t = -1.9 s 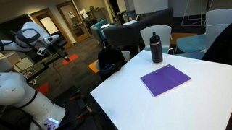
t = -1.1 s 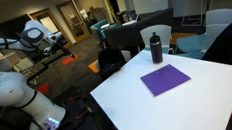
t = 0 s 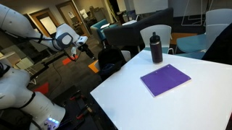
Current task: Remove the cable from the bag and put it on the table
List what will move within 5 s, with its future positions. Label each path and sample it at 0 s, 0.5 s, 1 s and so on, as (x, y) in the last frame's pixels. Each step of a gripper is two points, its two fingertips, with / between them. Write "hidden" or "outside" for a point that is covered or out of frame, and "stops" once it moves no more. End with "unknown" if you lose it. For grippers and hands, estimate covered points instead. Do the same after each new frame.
gripper: (96, 59)/(93, 55) (98, 62)/(95, 58) (106, 62)/(100, 60) (107, 63)/(101, 61) (110, 62)/(103, 63) (110, 61)/(103, 63) (112, 63)/(106, 66) (112, 64)/(105, 67) (112, 65)/(105, 66) (112, 66)/(106, 67) (111, 67)/(108, 67)

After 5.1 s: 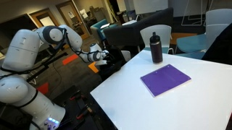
coiled blue cable: (109, 68) (111, 66) (112, 59) (112, 54) (114, 56) (116, 59) (117, 68) (118, 80) (123, 87) (126, 87) (128, 86)
gripper: (110, 67)/(109, 67) (110, 65)/(109, 65) (108, 55)/(108, 55) (108, 46)/(108, 46) (112, 45)/(112, 45) (113, 51)/(113, 51) (114, 57)/(113, 57) (116, 70)/(116, 70) (121, 79)/(121, 78) (125, 78)/(124, 77) (121, 69)/(121, 67)

